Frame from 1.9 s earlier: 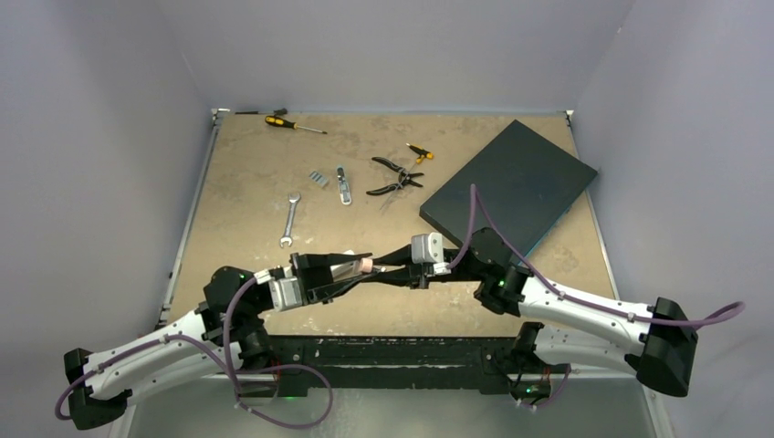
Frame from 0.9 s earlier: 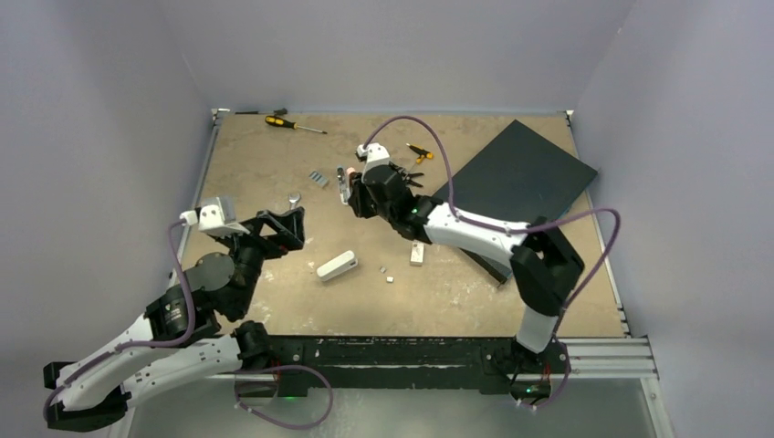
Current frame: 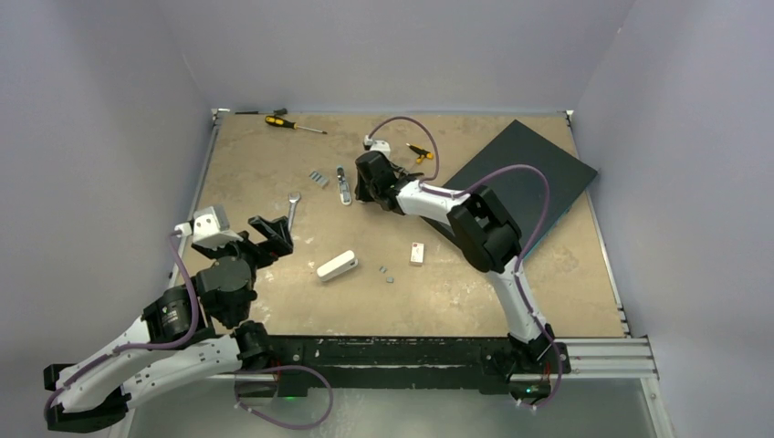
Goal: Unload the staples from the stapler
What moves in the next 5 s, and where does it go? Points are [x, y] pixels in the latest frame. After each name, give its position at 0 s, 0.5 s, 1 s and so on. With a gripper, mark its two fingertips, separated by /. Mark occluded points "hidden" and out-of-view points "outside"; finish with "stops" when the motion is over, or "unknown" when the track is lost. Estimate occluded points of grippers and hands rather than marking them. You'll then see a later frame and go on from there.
left gripper: [285, 217]/[291, 250] [285, 217]/[291, 249] [286, 217]/[292, 250] [286, 218]/[293, 251] [287, 219]/[295, 252] [327, 227]/[328, 266] [346, 234]/[350, 269] [347, 242]/[365, 264] [347, 246]/[363, 263] [348, 249]/[358, 263] [346, 244]/[353, 256]
right gripper: [359, 183]/[357, 198] [359, 184]/[358, 200] [355, 183]/[354, 200] [352, 183]/[350, 200] [348, 183]/[346, 200] [372, 181]/[370, 211] [391, 187]/[386, 221] [406, 199]/[396, 230] [408, 202]/[397, 232] [408, 204]/[397, 234] [403, 215]/[391, 242]

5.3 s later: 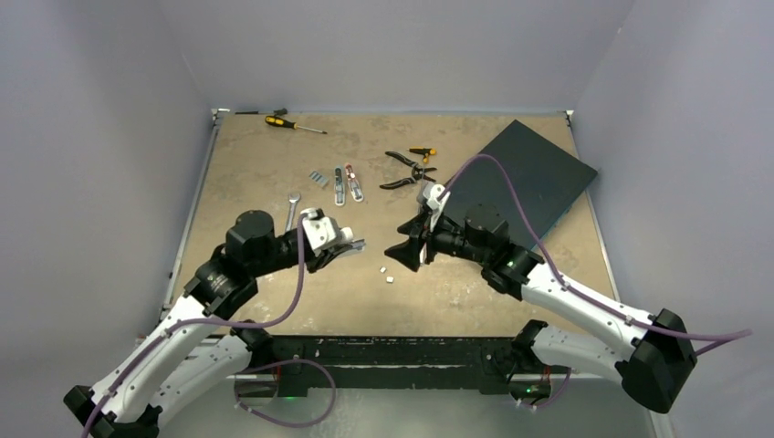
white stapler: [345, 243] [351, 254] [350, 253] [356, 260] [361, 263] [366, 263] [367, 261] [369, 259] stops
left gripper: [343, 236]/[351, 247] [351, 241]/[358, 256] [355, 236]/[362, 249] [358, 249]/[371, 255] [363, 249]/[377, 256] [368, 249]/[383, 256] [370, 247]/[384, 254] [373, 244]/[387, 251] [377, 242]/[391, 248] stops
right gripper: [398, 229]/[385, 252] [399, 245]/[393, 278] [409, 247]/[400, 279] [401, 260]/[392, 290] [393, 265]/[381, 294] [379, 266]/[364, 293] [370, 266]/[352, 287] [371, 265]/[354, 277] [374, 264]/[358, 272] [377, 264]/[360, 269] [380, 261]/[362, 268]

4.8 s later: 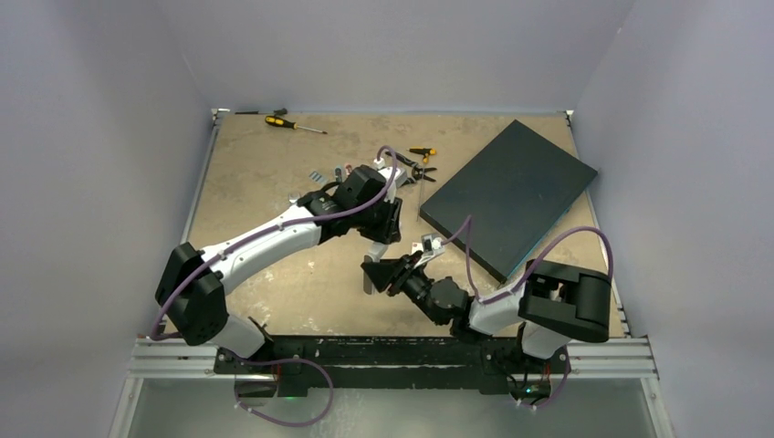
white stapler: [375, 258] [377, 259] [378, 259] [377, 262] [359, 272] stops
left gripper: [381, 237]/[395, 243] [381, 238]/[394, 247] [381, 239]/[392, 250] [378, 243]/[388, 257] [365, 259]/[367, 273] [364, 266]/[363, 281] stops
right gripper: [379, 261]/[360, 266] [383, 261]/[365, 272] [388, 260]/[370, 277] [397, 257]/[378, 280] [409, 263]/[387, 275] [401, 253]/[377, 276] [393, 247]/[371, 276] [393, 244]/[367, 272] [390, 243]/[366, 271] [386, 242]/[364, 270] [382, 238]/[363, 266]

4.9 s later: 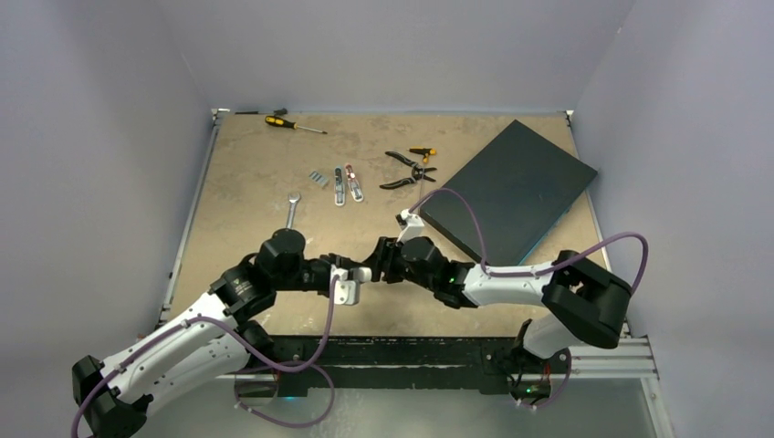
white stapler: [354, 272] [356, 272] [359, 272] [369, 266] [369, 266] [369, 266] [369, 265] [369, 262] stops
right gripper: [381, 238]/[362, 266] [392, 236]/[374, 264] [416, 243]/[390, 264] [416, 254]/[400, 269] [412, 258]/[400, 285] [399, 264]/[393, 295] [382, 261]/[380, 290] [375, 256]/[376, 285] [373, 255]/[375, 285] stops

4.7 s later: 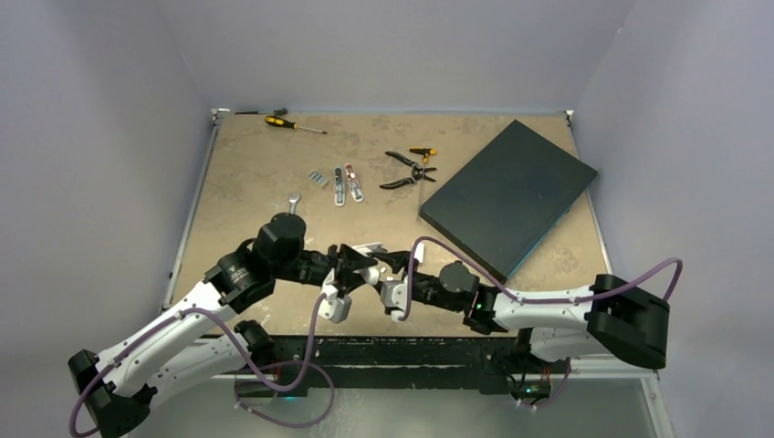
right gripper: [368, 253]/[371, 282] [368, 253]/[372, 282] [375, 255]/[374, 282] [382, 256]/[375, 282] [378, 256]/[373, 282] [375, 256]/[371, 283] [370, 255]/[368, 282] [364, 253]/[363, 279] [362, 250]/[359, 275] [375, 248]/[367, 271] [401, 245]/[384, 267]

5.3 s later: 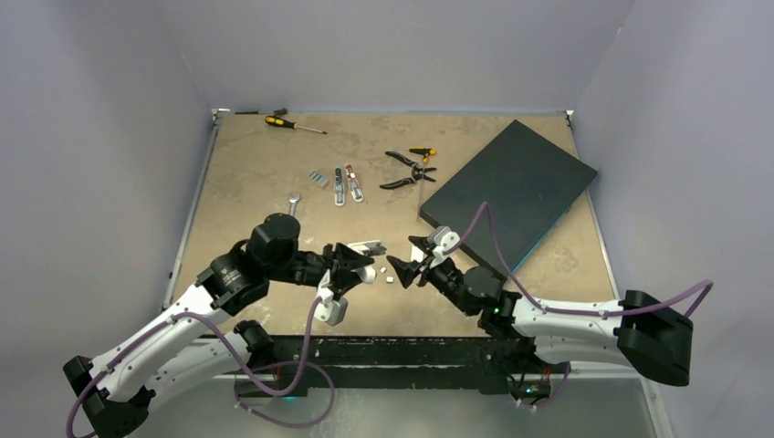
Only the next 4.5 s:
right gripper: [409, 237]/[387, 256] [397, 234]/[376, 256] [392, 232]/[373, 254] [391, 231]/[373, 253] [386, 228]/[369, 251] [385, 228]/[369, 249] [385, 228]/[369, 248] [385, 229]/[369, 247] [397, 231]/[380, 248] [395, 233]/[377, 251]

